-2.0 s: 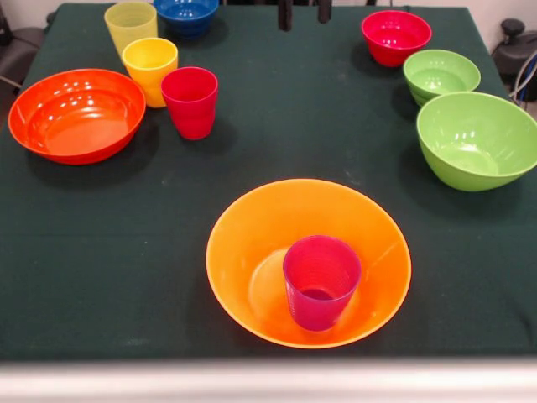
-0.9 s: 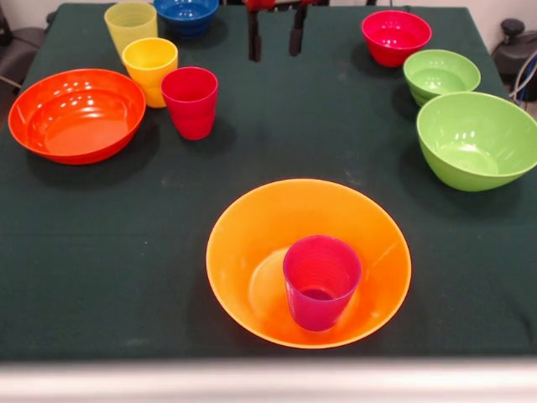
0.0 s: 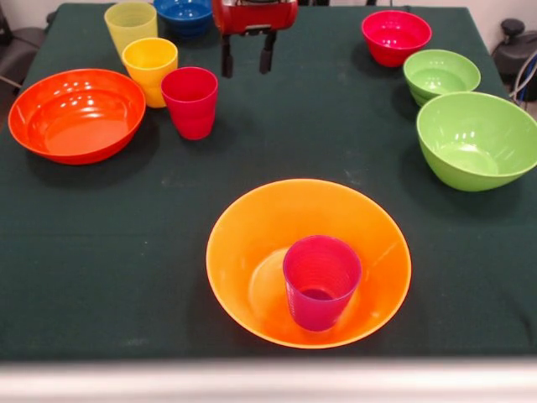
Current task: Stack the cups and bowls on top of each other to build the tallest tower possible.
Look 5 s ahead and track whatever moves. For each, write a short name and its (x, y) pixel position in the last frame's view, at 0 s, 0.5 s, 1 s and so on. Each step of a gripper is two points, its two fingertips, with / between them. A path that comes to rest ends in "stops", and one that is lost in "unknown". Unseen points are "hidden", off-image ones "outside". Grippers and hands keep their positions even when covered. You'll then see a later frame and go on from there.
small green bowl: (441, 78) (441, 78) (441, 78) (441, 78) (441, 78) (441, 78) (441, 78) (441, 78) (441, 78) (429, 74) (417, 68)
gripper: (264, 72)/(236, 75) (263, 80)/(235, 83) (291, 84)/(264, 88) (351, 85)/(326, 90) (379, 80)/(354, 85) (377, 73)/(351, 77) (383, 61)/(356, 65) (417, 54)/(389, 59) (432, 61)/(406, 66) (411, 71)/(386, 75) (396, 80)/(380, 82)

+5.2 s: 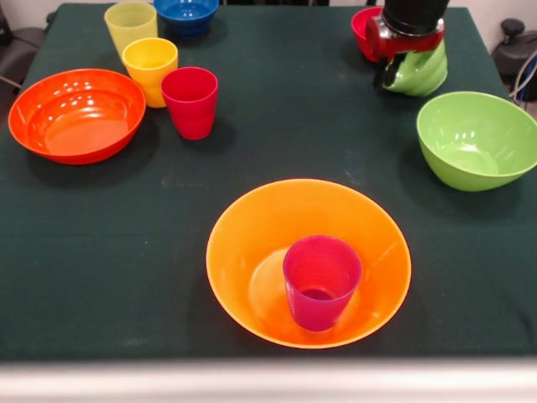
gripper: (387, 86)/(387, 86) (387, 93)/(387, 93) (385, 79)/(385, 79) (378, 49)/(378, 49) (379, 38)/(352, 38) (397, 45)/(366, 47) (424, 55)/(392, 62) (443, 46)/(412, 56) (468, 29)/(438, 44) (474, 28)/(447, 44) (466, 41)/(466, 41)

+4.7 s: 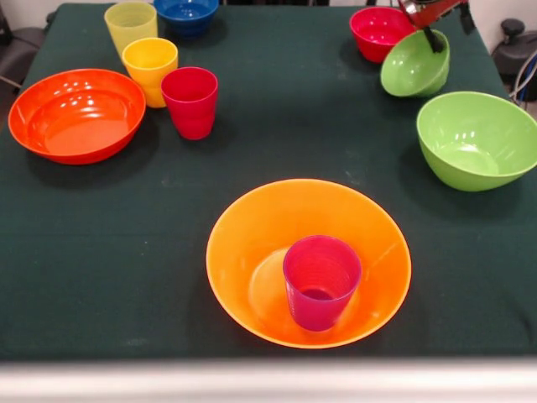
small green bowl: (415, 64) (425, 62) (427, 64) (417, 61) (368, 60) (302, 42) (279, 31) (307, 59) (306, 78) (292, 122) (304, 159)
gripper: (471, 33)/(452, 44) (467, 43)/(467, 43) (468, 48)/(468, 48) (464, 49)/(464, 49) (407, 46)/(407, 46) (343, 37)/(343, 37) (318, 24)/(318, 24) (347, 43)/(347, 43) (355, 58)/(355, 58) (344, 96)/(344, 96) (347, 143)/(347, 143)

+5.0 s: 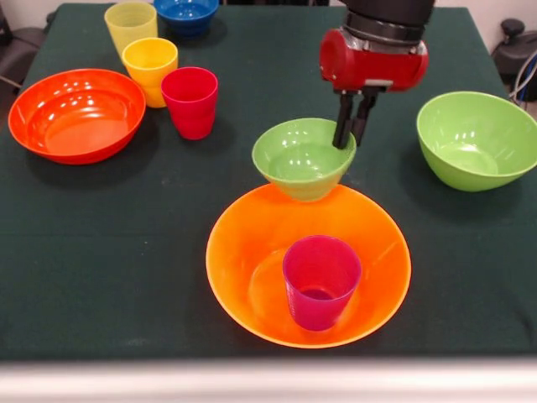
small green bowl: (304, 159) (316, 152) (309, 154) (302, 166) (296, 158) (284, 163) (281, 190) (291, 208) (312, 215) (327, 218) (327, 222)
gripper: (354, 150)/(354, 150) (363, 147)/(363, 147) (357, 153)/(357, 153) (355, 164)/(355, 164) (352, 155)/(352, 155) (344, 163)/(344, 163) (343, 195)/(343, 195) (350, 213)/(350, 213) (373, 215)/(373, 215) (389, 218)/(389, 218) (383, 222)/(383, 222)

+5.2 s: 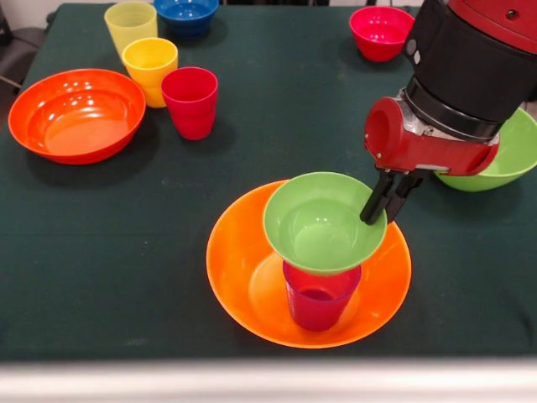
small green bowl: (325, 223) (324, 234) (326, 250) (331, 281) (334, 301) stops
gripper: (380, 223)/(380, 223) (378, 231)/(378, 231) (383, 250)/(383, 250) (406, 255)/(370, 252) (407, 255)/(368, 252) (399, 255)/(381, 254) (394, 254)/(394, 254) (394, 255)/(394, 255) (413, 265)/(381, 262) (424, 270)/(381, 266) (423, 277)/(379, 273)

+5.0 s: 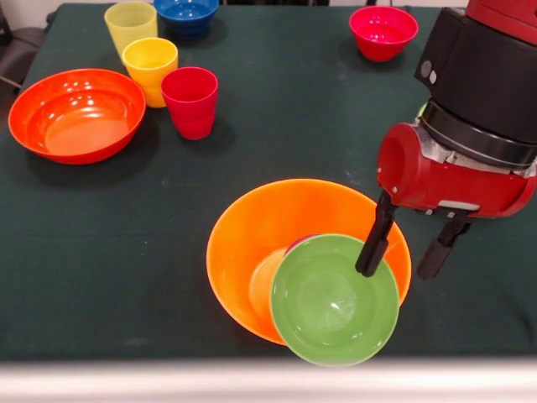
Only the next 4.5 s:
small green bowl: (334, 301) (334, 301) (334, 301) (333, 301) (320, 296) (316, 293) (312, 287) (310, 271) (310, 252) (308, 244)
gripper: (422, 278)/(379, 274) (415, 283)/(373, 280) (410, 285)/(369, 282) (405, 286)/(364, 283) (381, 285)/(381, 285) (383, 285)/(383, 285) (378, 279)/(378, 279) (376, 254)/(376, 254) (377, 229)/(377, 229) (377, 218)/(377, 218)

